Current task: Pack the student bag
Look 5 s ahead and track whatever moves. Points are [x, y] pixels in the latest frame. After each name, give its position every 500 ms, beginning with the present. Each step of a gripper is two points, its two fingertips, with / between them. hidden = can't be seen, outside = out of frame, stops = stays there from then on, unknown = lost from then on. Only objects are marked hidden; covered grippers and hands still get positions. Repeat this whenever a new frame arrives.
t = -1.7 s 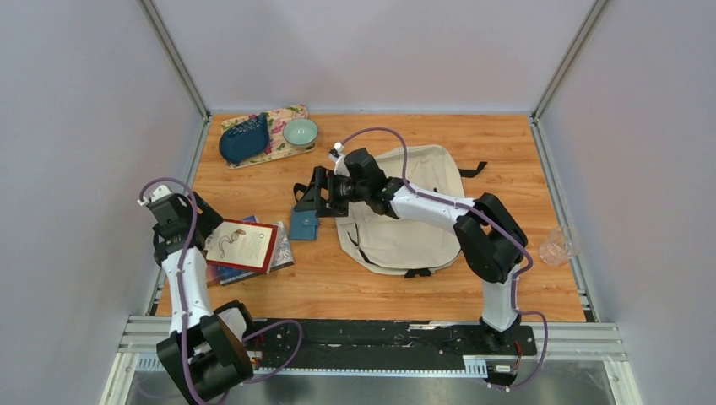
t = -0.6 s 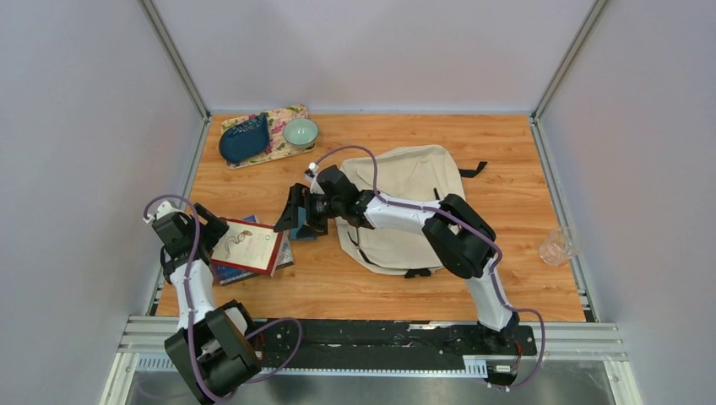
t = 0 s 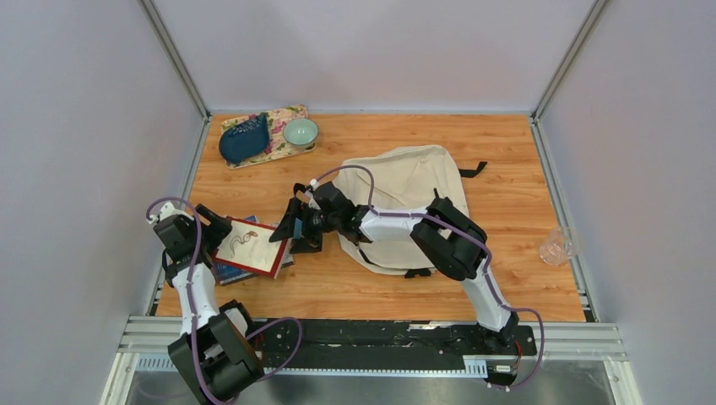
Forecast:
red-bordered cream book: [251, 247] [255, 246] [260, 245] [317, 197] [420, 172] [468, 177] [474, 181] [473, 184] [473, 186] [476, 188] [483, 197]
robot's left gripper: [212, 240]/[228, 221] [215, 239]/[231, 221] [222, 236]/[233, 224] [231, 228]/[247, 215] [301, 212]/[322, 214] [388, 211]/[403, 231] [408, 238]/[416, 263] [414, 247]/[420, 271] [415, 256]/[419, 268] [417, 260]/[417, 260] [412, 227]/[412, 227]
robot's right gripper: [271, 238]/[290, 249] [268, 248]/[280, 256] [276, 249]/[277, 250] [321, 210]/[323, 211] [423, 182]/[425, 184] [472, 194]/[475, 196] [473, 198]/[475, 200] [475, 200]/[477, 203] [473, 200]/[475, 202] [475, 199]/[476, 202] [483, 209]/[485, 211]

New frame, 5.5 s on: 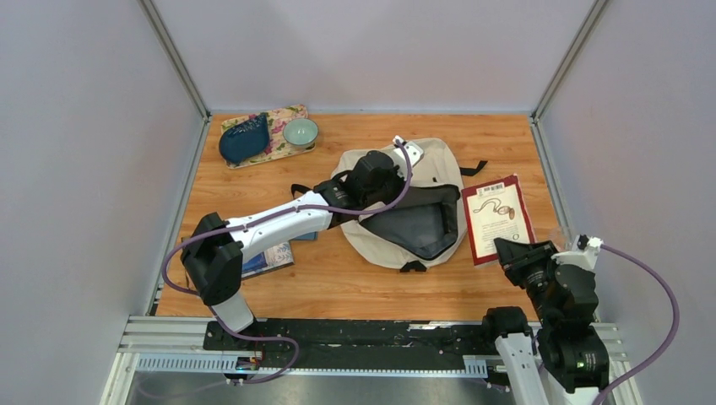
red-bordered cream book: [498, 219] [456, 248] [439, 241] [427, 225] hidden hidden [406, 211] [408, 214] hidden hidden hidden
robot's left gripper: [403, 183]/[403, 183] [403, 178]/[403, 178] [415, 189]/[415, 189] [420, 193]/[420, 193] [420, 196]/[420, 196] [414, 192]/[414, 192] [410, 192]/[410, 192] [395, 182]/[412, 197] [314, 180]/[339, 185] [223, 219]/[245, 206] [190, 242]/[210, 222]
robot's right gripper: [497, 240]/[499, 242] [460, 266]/[461, 268] [444, 242]/[445, 245] [426, 233]/[427, 236] [413, 216]/[414, 218] [400, 201]/[404, 217] [408, 211]/[419, 231] [427, 226]/[440, 241] [428, 219]/[445, 230] [349, 207]/[372, 209] [317, 232]/[340, 230]

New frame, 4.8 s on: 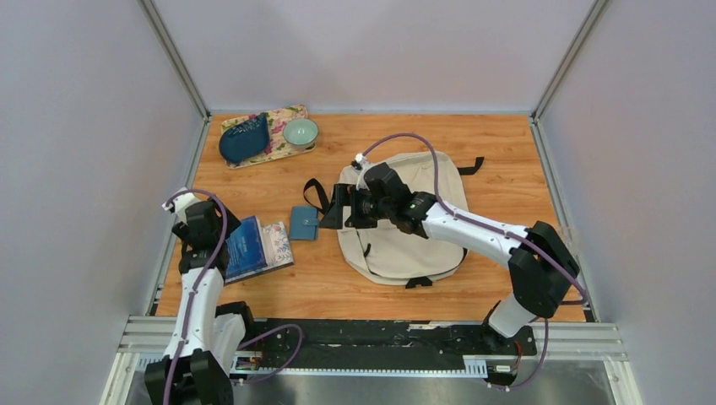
blue and orange book: [224, 252] [224, 252] [224, 252] [232, 248] [238, 245] [239, 245] [239, 244] [247, 236] [278, 212] [332, 196] [404, 201]
pink floral book: [257, 249] [257, 249] [257, 249] [264, 249] [271, 249] stops
robot's left gripper: [203, 234]/[224, 216] [180, 257]/[198, 234] [180, 272]/[194, 247] [196, 262]/[210, 239] [203, 259]/[217, 238] [203, 259]/[217, 237] [205, 257]/[219, 236] [186, 236]/[204, 214] [190, 228]/[210, 207] [205, 214]/[223, 197] [238, 200]/[254, 187]
robot's right gripper: [321, 223]/[345, 223] [311, 231]/[334, 229] [310, 237]/[332, 233] [295, 231]/[316, 228] [273, 241]/[292, 244] [264, 239]/[280, 246] [262, 240]/[267, 242] [267, 235]/[271, 237] [295, 205]/[298, 207] [345, 194]/[350, 195] [418, 207]/[424, 210]

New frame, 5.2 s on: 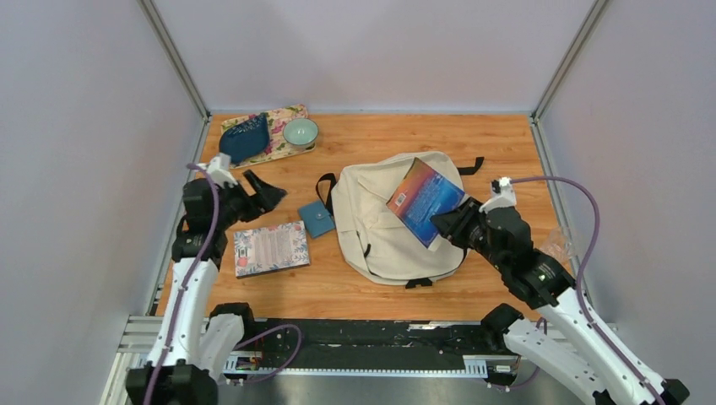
blue and orange book: [428, 202] [454, 211] [474, 217] [494, 222] [497, 223] [500, 223] [506, 218] [502, 226] [493, 254] [469, 252] [449, 240]
robot's left gripper: [266, 200]/[285, 191] [363, 221]/[382, 236] [407, 247]/[416, 273] [418, 252]/[426, 275] [422, 266]/[422, 266] [420, 254]/[420, 254] [413, 232]/[413, 232] [407, 219]/[407, 219] [413, 209]/[413, 209] [418, 207]/[418, 207] [421, 212]/[421, 212]
robot's right gripper: [433, 217]/[439, 219] [482, 234]/[489, 238] [489, 238]/[496, 242] [490, 239]/[497, 243] [490, 239]/[497, 243] [493, 240]/[500, 244] [500, 235]/[507, 239] [502, 243]/[508, 246] [498, 270]/[502, 275] [454, 273]/[457, 278] [438, 249]/[440, 253]

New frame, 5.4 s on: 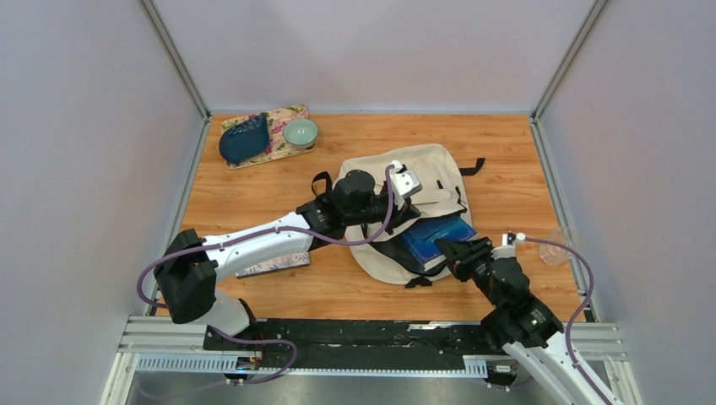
blue and orange book: [431, 230] hidden hidden hidden hidden [413, 213] hidden hidden hidden hidden hidden
robot's left gripper: [421, 214]/[421, 214] [422, 215]/[422, 215] [420, 216]/[420, 216] [417, 216]/[417, 216] [410, 215]/[410, 215] [410, 215]/[410, 215] [409, 214]/[409, 214] [404, 217]/[404, 217] [386, 209]/[402, 226] [286, 197]/[311, 198] [218, 234]/[243, 218]
robot's right gripper: [436, 241]/[437, 246] [426, 238]/[427, 242] [412, 218]/[414, 222] [404, 203]/[408, 218] [398, 221]/[408, 239] [410, 244]/[410, 244] [398, 224]/[398, 224] [394, 233]/[399, 237] [445, 243]/[453, 251] [396, 229]/[417, 235] [305, 228]/[325, 229]

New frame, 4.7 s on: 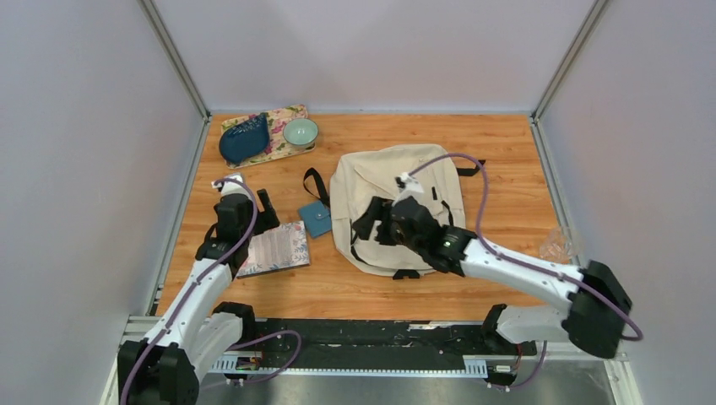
pink floral book: [272, 249] [272, 249] [270, 250] [270, 249] [267, 246] [265, 245] [264, 243] [303, 198] [335, 174] [346, 189] [347, 197]
robot's left gripper: [246, 219]/[273, 210] [209, 256]/[230, 234] [226, 255]/[244, 235] [234, 250]/[244, 239] [231, 245]/[237, 238] [230, 240]/[234, 235] [225, 241]/[240, 225] [223, 211]/[241, 195] [296, 212]/[307, 204] [314, 202]/[324, 198] [324, 204]/[334, 200]
robot's right gripper: [353, 225]/[376, 228] [299, 243]/[319, 243] [287, 247]/[307, 247] [291, 248]/[305, 249] [289, 247]/[299, 249] [288, 247]/[294, 249] [293, 248]/[293, 248] [321, 196]/[321, 197] [358, 199]/[358, 200] [368, 211]/[369, 211] [367, 227]/[367, 227]

